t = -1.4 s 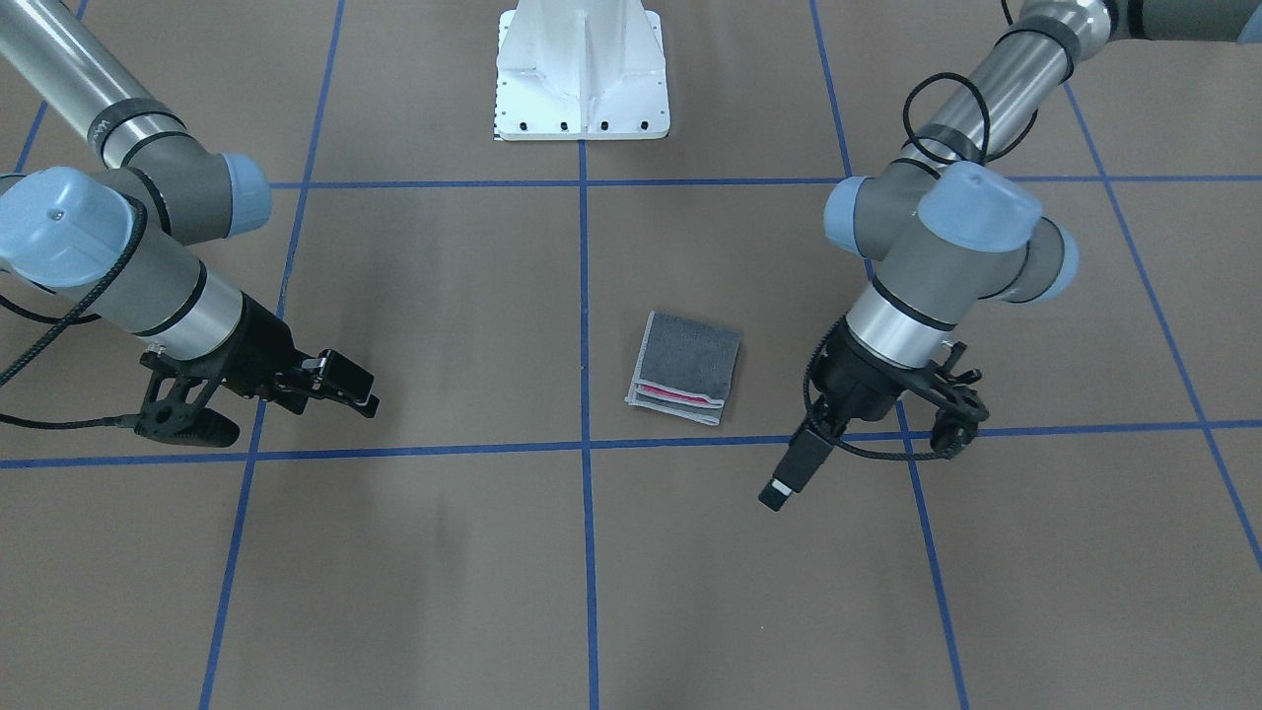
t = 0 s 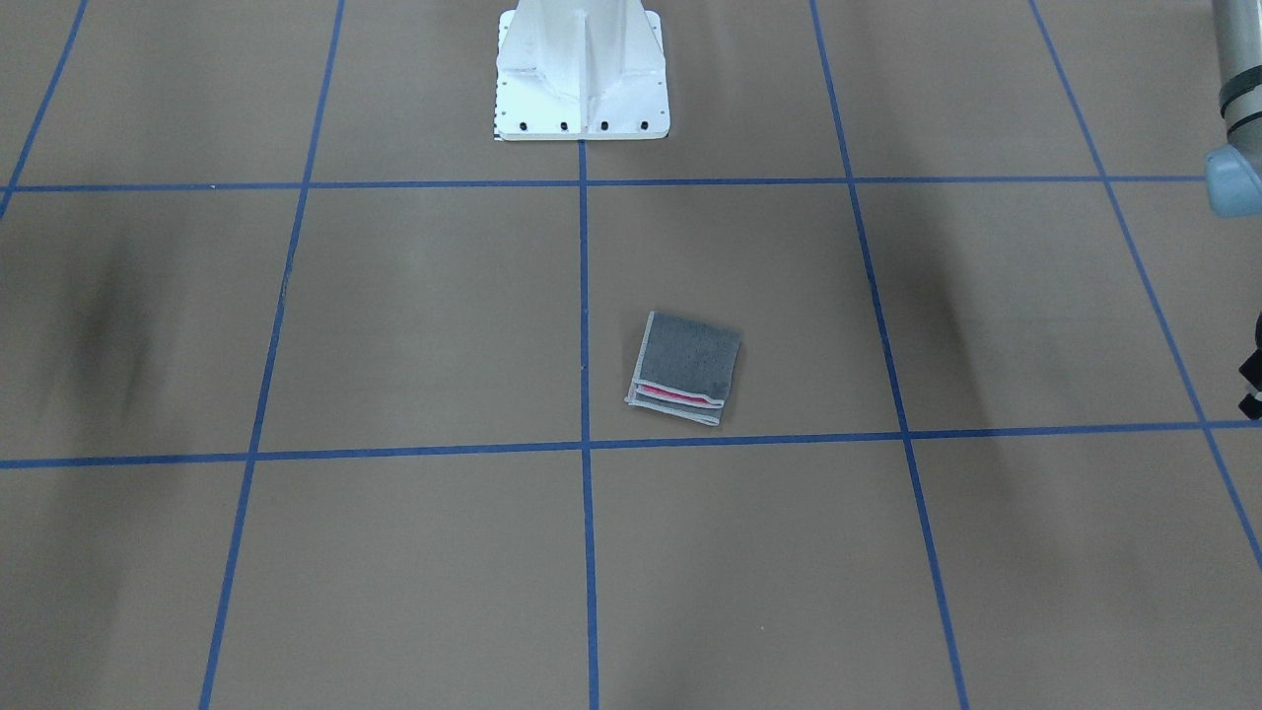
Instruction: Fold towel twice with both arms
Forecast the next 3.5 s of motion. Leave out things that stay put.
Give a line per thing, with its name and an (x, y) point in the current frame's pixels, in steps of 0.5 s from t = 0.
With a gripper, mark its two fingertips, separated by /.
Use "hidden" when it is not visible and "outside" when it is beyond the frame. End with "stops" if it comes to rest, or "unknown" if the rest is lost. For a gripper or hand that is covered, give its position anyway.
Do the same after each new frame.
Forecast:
robot's left gripper: outside/(1247, 413) outside outside outside outside outside stops

